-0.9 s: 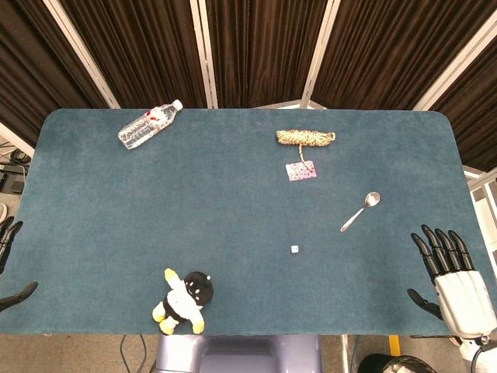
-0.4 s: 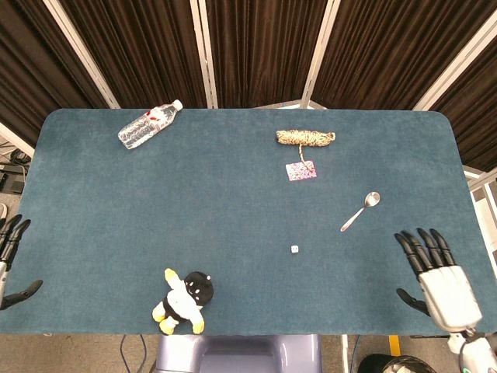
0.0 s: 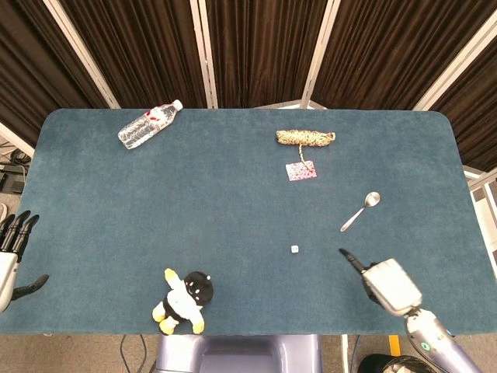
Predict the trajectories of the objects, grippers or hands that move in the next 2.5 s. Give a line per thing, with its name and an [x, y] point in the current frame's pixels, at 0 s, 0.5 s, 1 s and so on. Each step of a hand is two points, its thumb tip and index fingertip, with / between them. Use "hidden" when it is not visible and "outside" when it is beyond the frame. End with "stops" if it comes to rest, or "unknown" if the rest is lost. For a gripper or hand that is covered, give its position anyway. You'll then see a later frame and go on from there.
right robot hand: [370, 297]/[340, 249] [344, 290]/[311, 251] [332, 286]/[301, 250] [324, 285]/[293, 249] [329, 283]/[298, 247] [339, 280]/[310, 243]

